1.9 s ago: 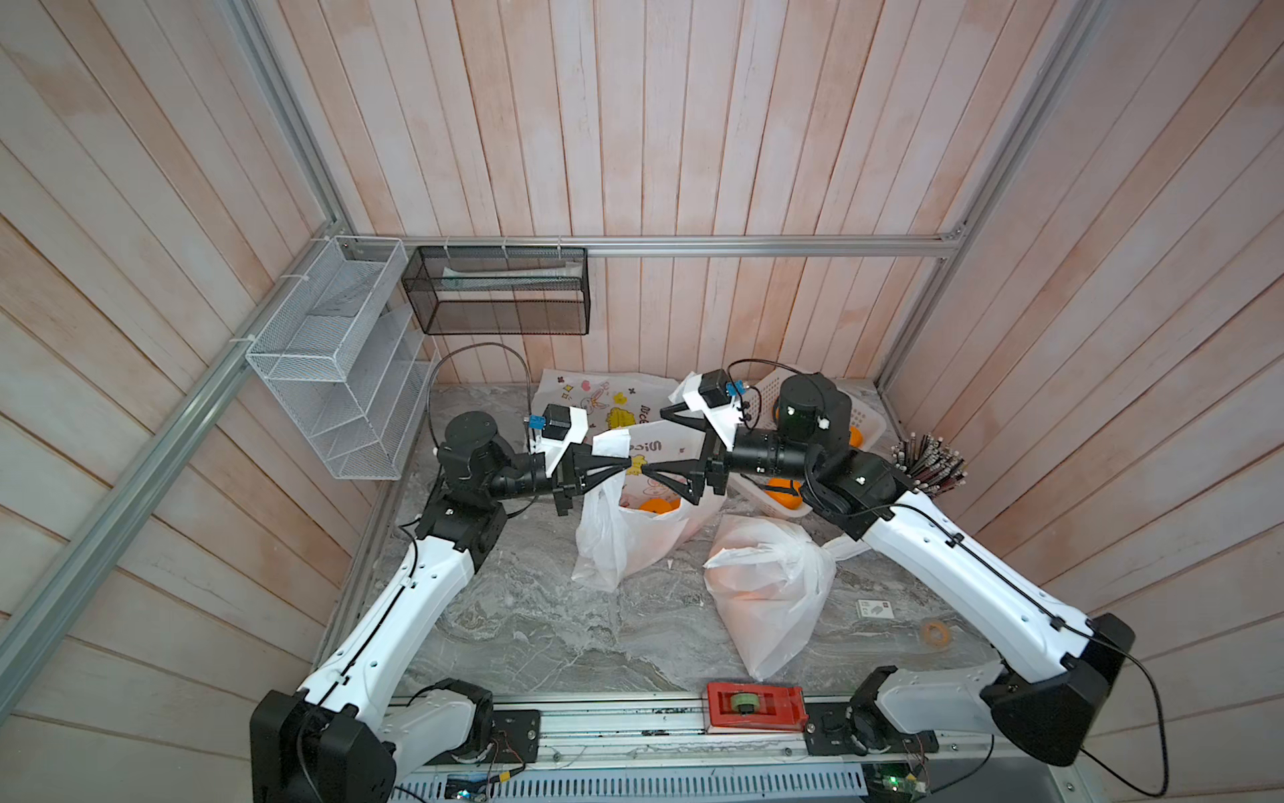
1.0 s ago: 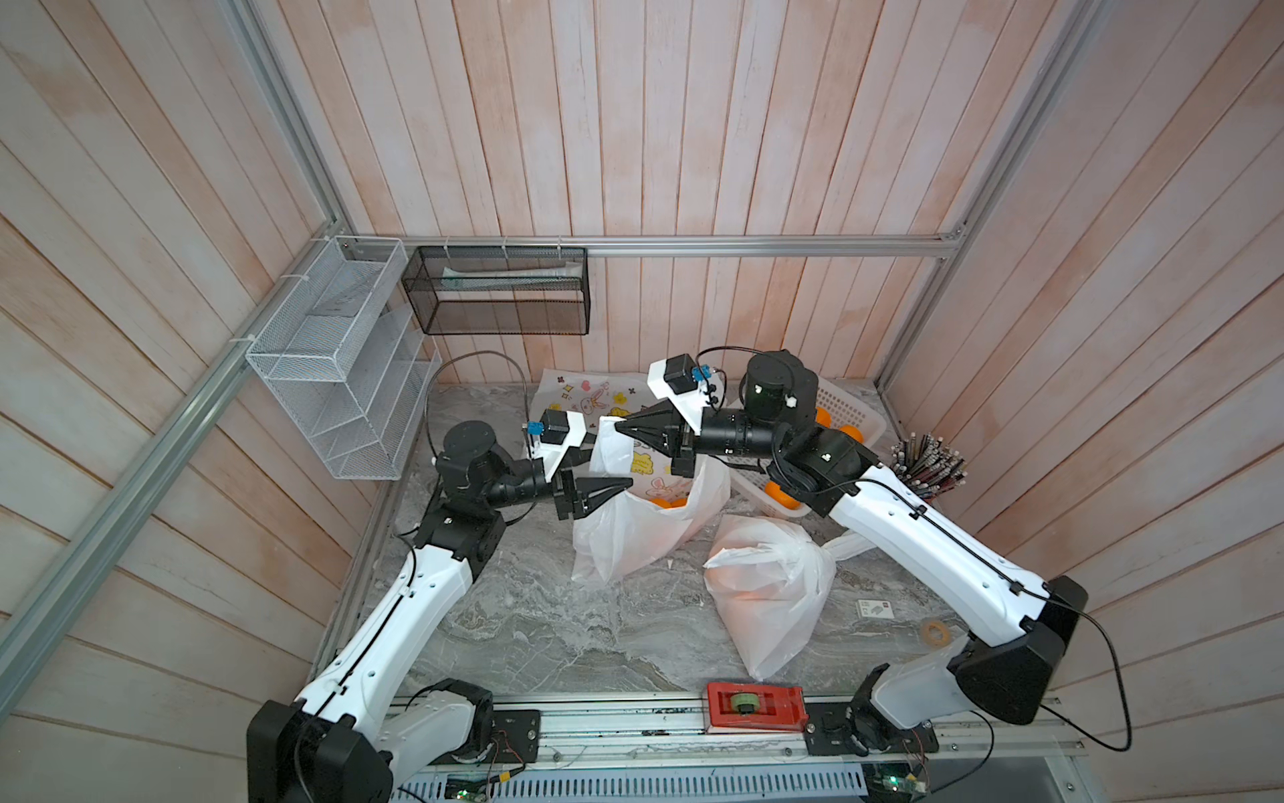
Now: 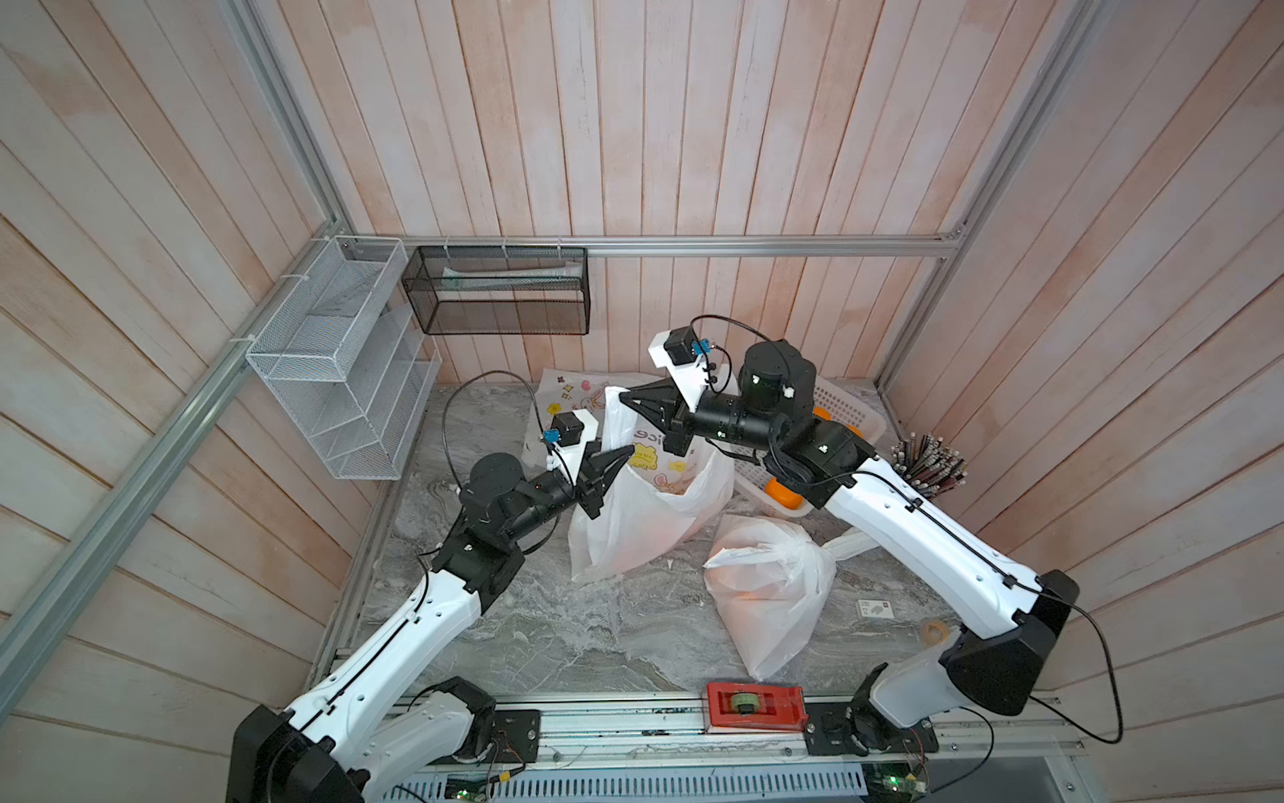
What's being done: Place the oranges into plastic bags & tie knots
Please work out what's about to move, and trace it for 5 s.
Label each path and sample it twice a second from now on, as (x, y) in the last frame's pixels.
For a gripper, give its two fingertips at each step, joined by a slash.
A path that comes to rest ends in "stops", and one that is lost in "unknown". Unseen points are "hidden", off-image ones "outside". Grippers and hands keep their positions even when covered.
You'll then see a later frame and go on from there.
printed plastic bag with oranges: (646, 494) (645, 490) (642, 484) (641, 484) (638, 484) (634, 486) (634, 491) (649, 503) (658, 512) stops
robot's left gripper: (629, 444)/(633, 448) (613, 441)/(613, 441) (592, 434)/(592, 434) (590, 436)/(590, 436) (590, 437)/(590, 437) (591, 437)/(591, 437) (585, 436)/(585, 436) (596, 457)/(596, 457) (636, 463)/(636, 463) (653, 467)/(657, 480) (666, 461)/(670, 479)
robot's right gripper: (620, 396)/(621, 395) (643, 390)/(662, 357) (762, 397)/(796, 357) (736, 432)/(758, 396) (693, 426)/(707, 385) (657, 423)/(661, 394) (650, 410)/(650, 409) (709, 433)/(709, 431) (713, 460)/(713, 459) (696, 467)/(696, 465) (686, 467)/(687, 466)

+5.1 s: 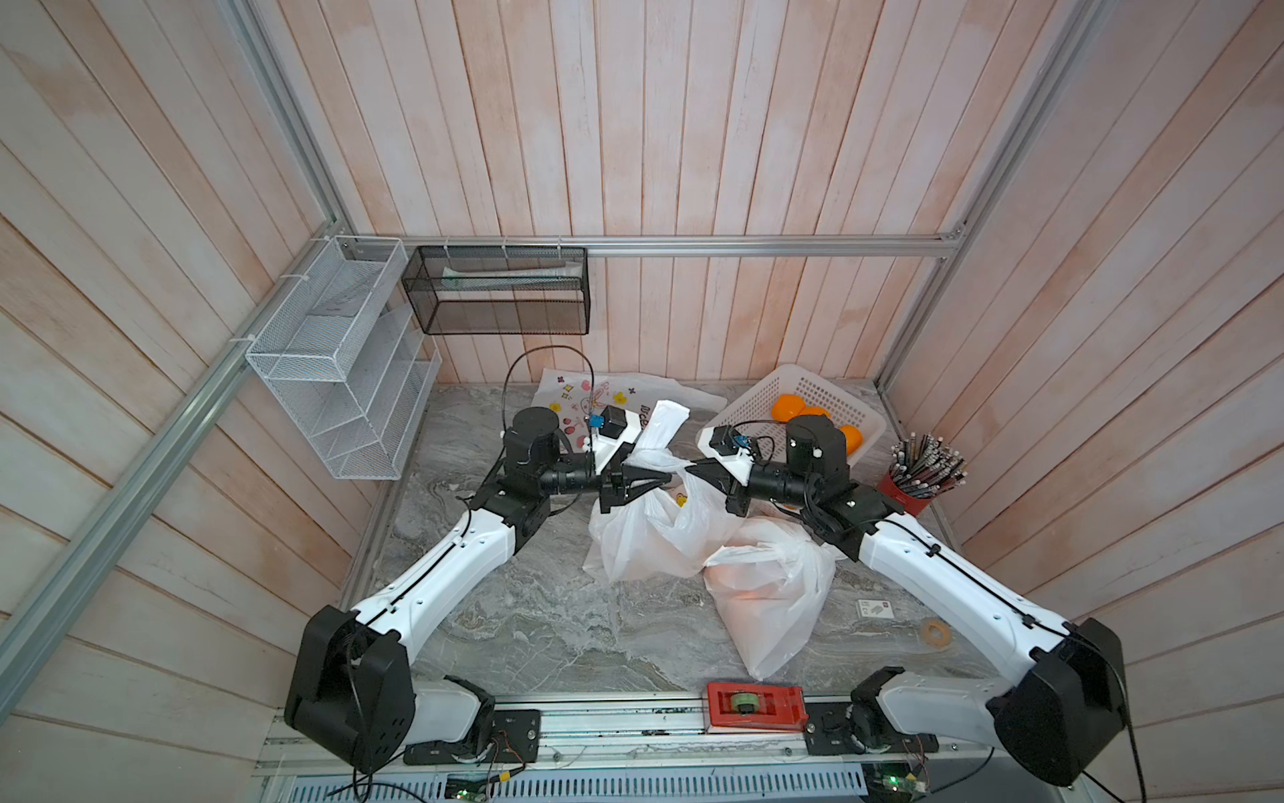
robot's left gripper: (667, 462)/(671, 478) (668, 471)/(668, 471) (668, 471)/(668, 471) (668, 467)/(668, 469) (668, 464)/(668, 464) (666, 454)/(666, 454) stops
robot's right gripper: (686, 467)/(687, 466) (694, 472)/(701, 453) (684, 431)/(698, 380) (660, 419)/(660, 418) (684, 409)/(684, 407) (702, 473)/(702, 471) (694, 489)/(694, 487) (741, 412)/(753, 385) (693, 418)/(705, 376) (670, 473)/(673, 429) (660, 475)/(664, 448)

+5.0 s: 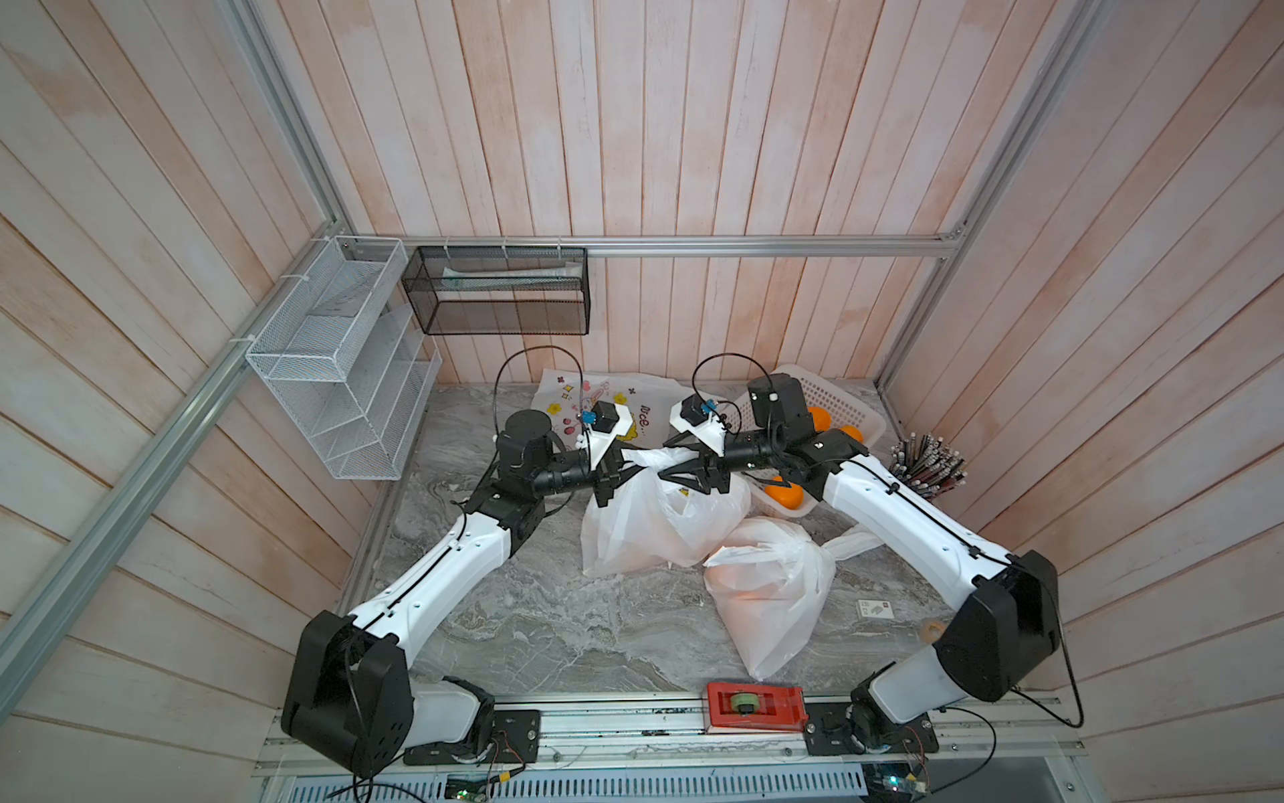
robot's left gripper: (658, 457)/(658, 457) (662, 460)/(662, 460) (670, 463)/(671, 465) (607, 468)/(630, 499) (625, 482)/(642, 496) (670, 498)/(683, 509) (653, 497)/(668, 507) (587, 475)/(605, 478) (637, 479)/(644, 465) (657, 475)/(661, 464) (662, 468)/(662, 467)
robot's right gripper: (660, 475)/(664, 448) (655, 450)/(656, 449) (655, 449)/(656, 448) (657, 452)/(657, 451) (659, 455)/(659, 454) (662, 462)/(662, 461) (667, 468)/(667, 467) stops

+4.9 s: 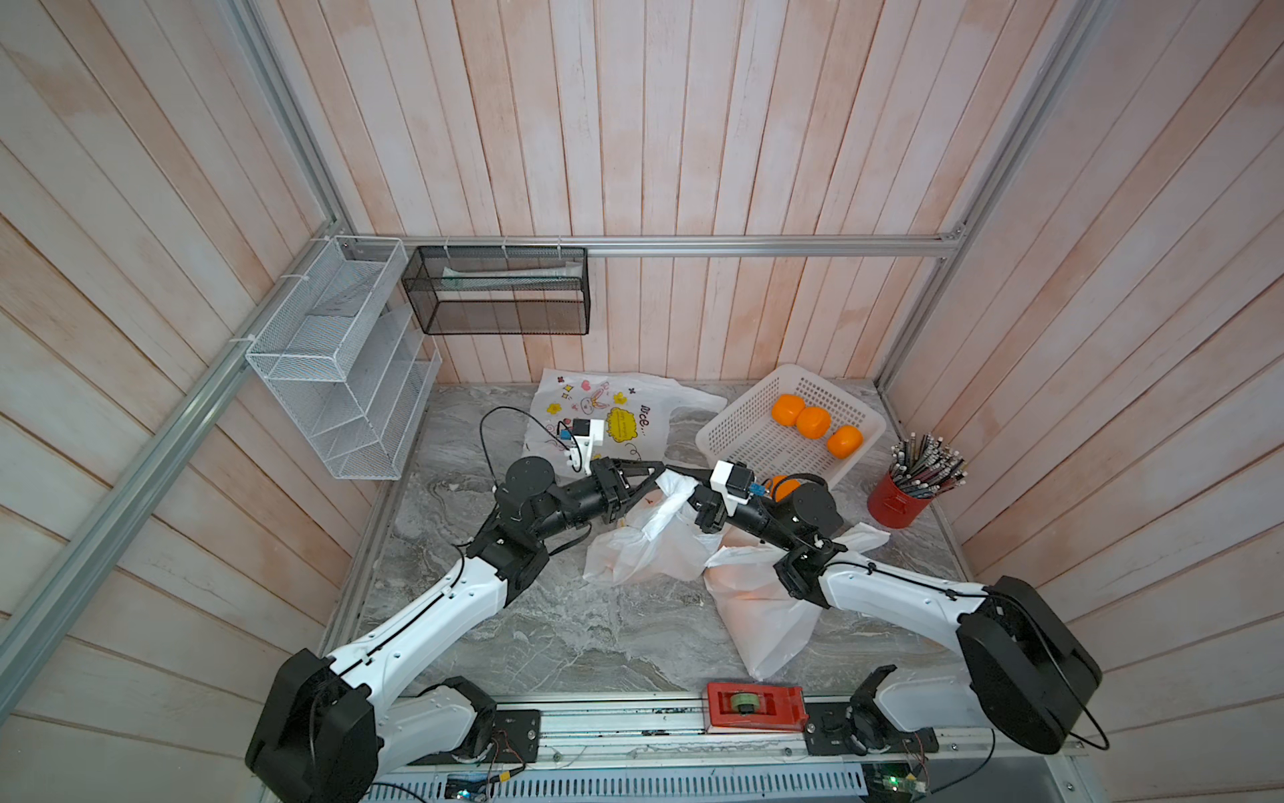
printed plastic bag with oranges: (656, 532) (657, 531) (658, 528) (658, 528) (658, 528) (658, 527) (660, 528) (668, 536) (683, 544) stops
robot's left gripper: (662, 470)/(664, 467) (660, 466)/(660, 466) (649, 457)/(649, 457) (647, 456)/(647, 456) (647, 458)/(647, 458) (647, 456)/(647, 456) (627, 445)/(627, 445) (590, 454)/(590, 454) (592, 492)/(592, 492) (611, 535)/(615, 534) (530, 468)/(562, 454)
robot's right gripper: (663, 473)/(665, 468) (672, 496)/(683, 472) (710, 492)/(732, 463) (672, 522)/(679, 513) (648, 518)/(661, 516) (650, 506)/(655, 506) (674, 515)/(675, 515) (746, 535)/(747, 535) (800, 522)/(801, 522) (806, 513)/(816, 515) (819, 459)/(874, 472)

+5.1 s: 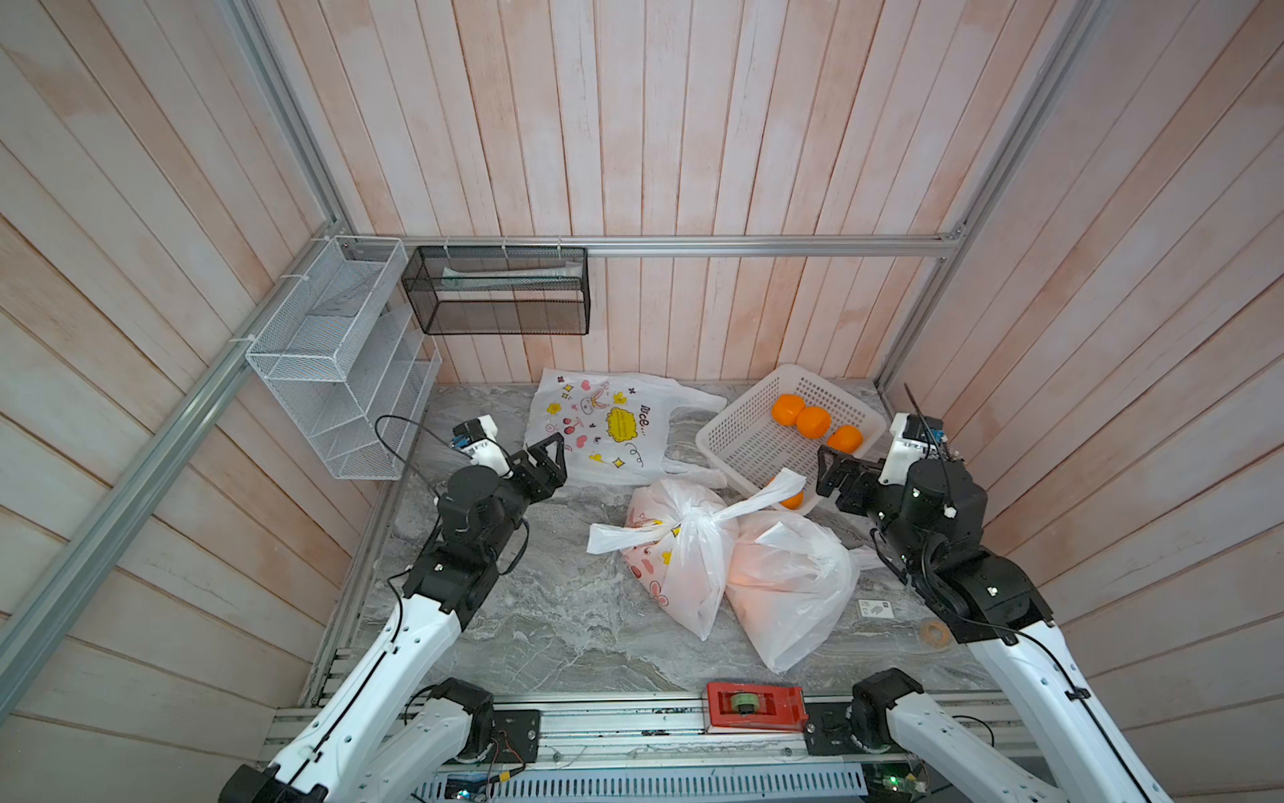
empty printed plastic bag: (610, 426) (610, 426) (610, 426) (610, 426) (602, 430) (542, 460) (522, 478) (522, 478) (522, 478) (522, 478) (507, 459)
robot's left gripper: (528, 452)/(561, 438) (575, 424)/(609, 417) (596, 435)/(632, 433) (601, 439)/(629, 440) (595, 443)/(609, 443) (537, 481)/(551, 478) (523, 491)/(546, 485) (570, 449)/(596, 440) (571, 471)/(593, 464) (573, 471)/(573, 471) (527, 429)/(527, 429)

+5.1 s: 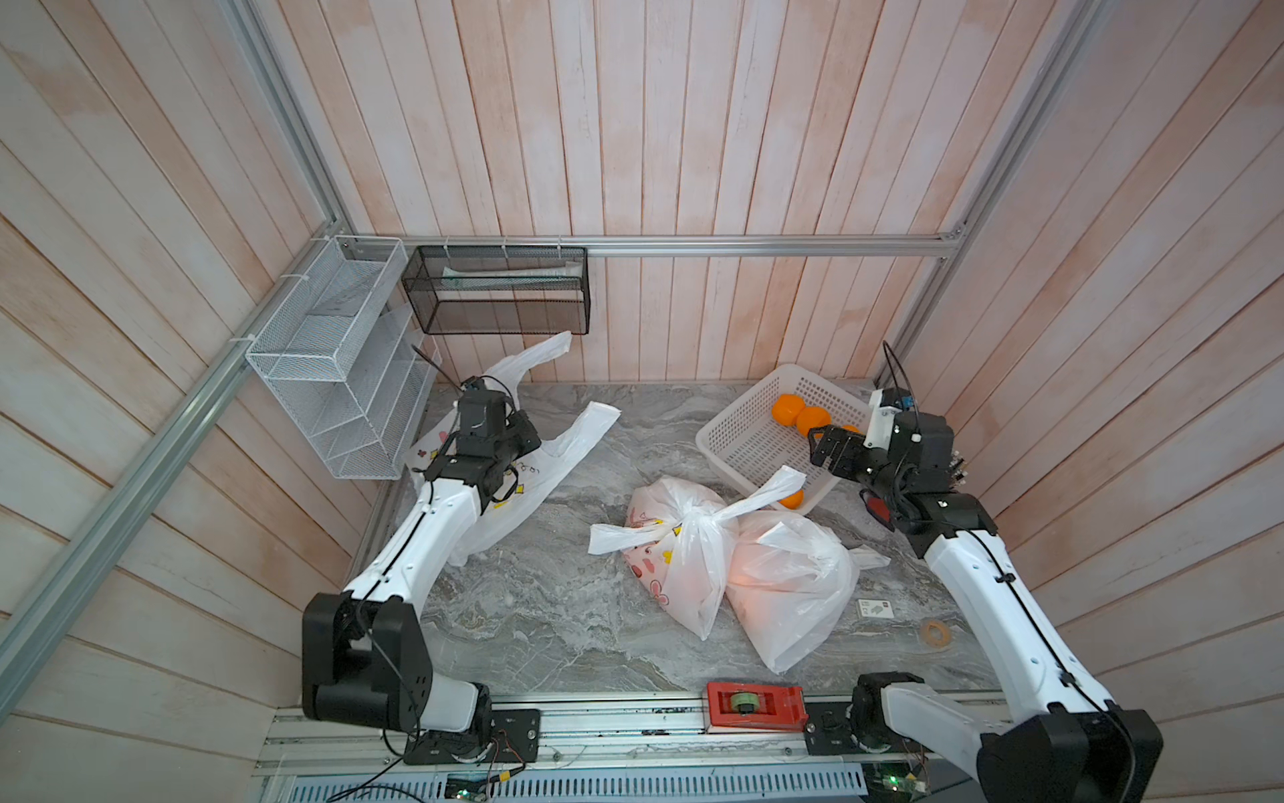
empty printed plastic bag: (504, 456) (561, 447) (601, 445) (613, 455) (626, 464) (631, 468) (634, 470) (638, 473) (640, 468) (636, 454) (610, 456)
robot's left gripper: (524, 427)/(524, 427) (573, 422)/(573, 422) (617, 447)/(617, 447) (636, 460)/(636, 460) (641, 461)/(641, 461) (641, 457)/(641, 457) (634, 445)/(640, 448) (639, 446)/(644, 448) (636, 439)/(636, 439) (613, 419)/(613, 419) (590, 422)/(590, 422)
robot's right gripper: (812, 432)/(858, 447) (767, 426)/(796, 436) (683, 425)/(704, 427) (656, 426)/(671, 430) (641, 433)/(655, 439) (636, 440)/(636, 441) (645, 442)/(645, 442) (645, 444)/(646, 444) (654, 444)/(658, 446) (682, 442)/(695, 447) (770, 418)/(804, 429)

